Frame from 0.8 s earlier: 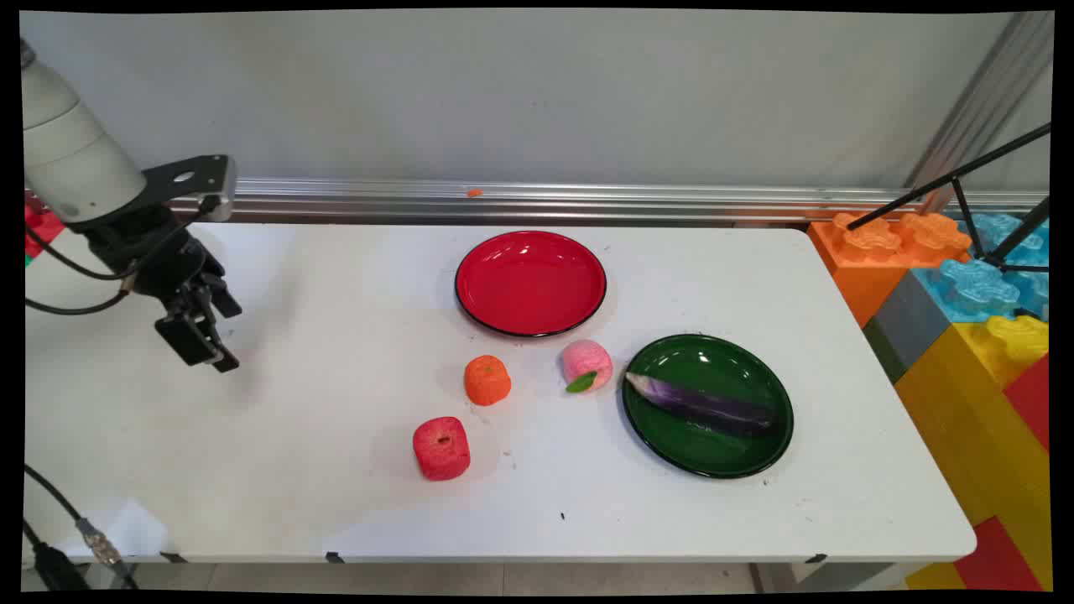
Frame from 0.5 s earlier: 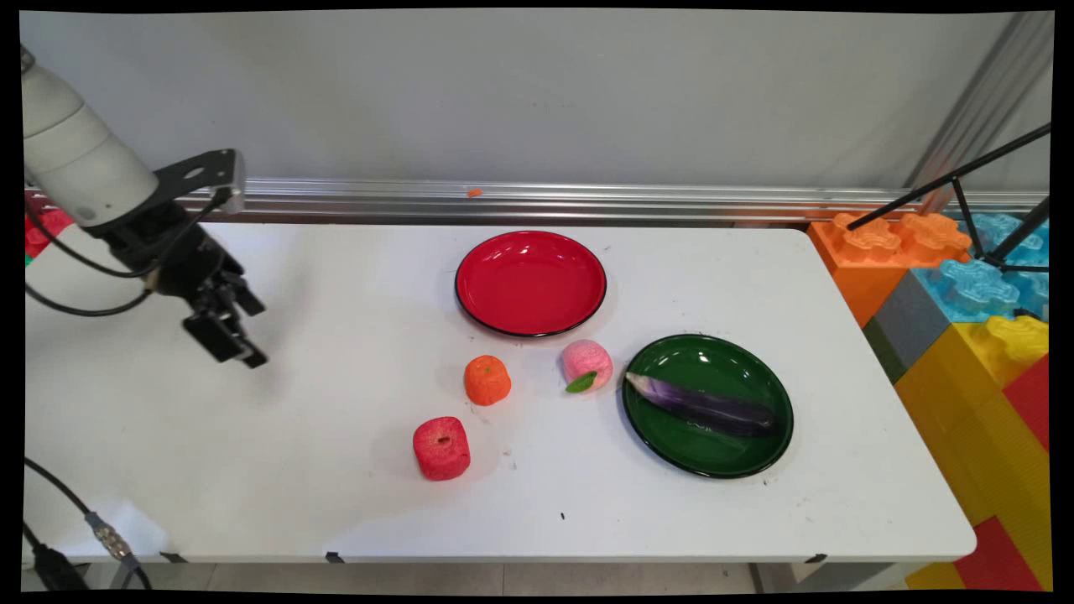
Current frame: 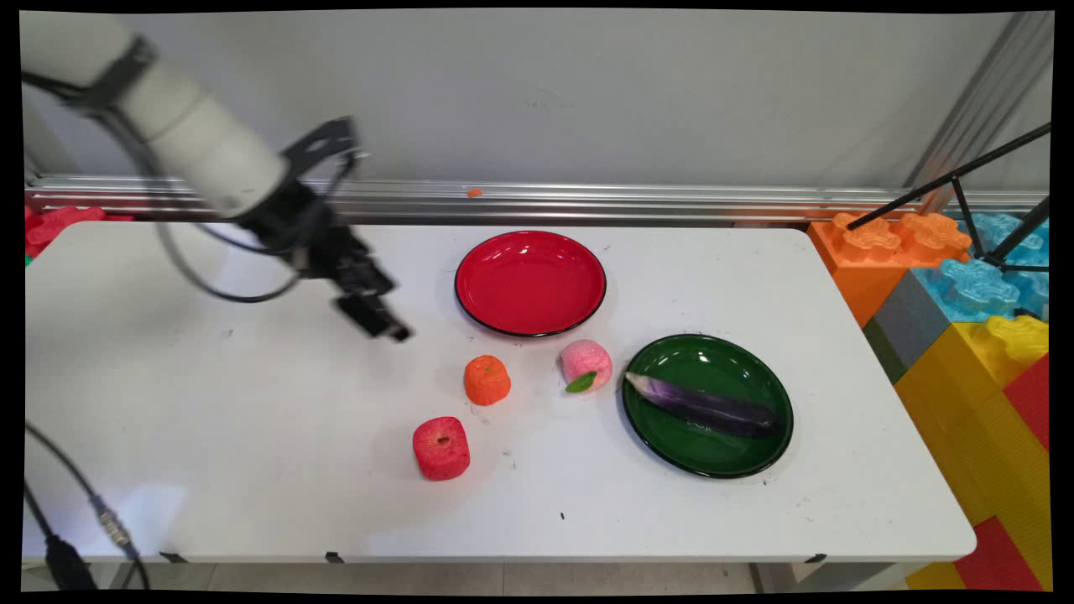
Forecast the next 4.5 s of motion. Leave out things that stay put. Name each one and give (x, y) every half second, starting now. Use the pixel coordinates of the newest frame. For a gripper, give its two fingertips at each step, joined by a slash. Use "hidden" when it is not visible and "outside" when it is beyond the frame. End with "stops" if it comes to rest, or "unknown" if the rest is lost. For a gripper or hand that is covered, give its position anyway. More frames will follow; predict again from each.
purple eggplant: (705, 408) (705, 408) (705, 408) (705, 408) (705, 408) (704, 411) (703, 417) (708, 402) (691, 384) (621, 421)
robot gripper: (403, 336)/(389, 287) (541, 347)/(531, 294) (613, 368)/(611, 315) (668, 393)/(675, 339) (681, 404)/(693, 355) (691, 413)/(704, 376) (700, 417)/(708, 397) (704, 402)/(712, 383) (688, 383)/(695, 363) (616, 418)/(626, 396)

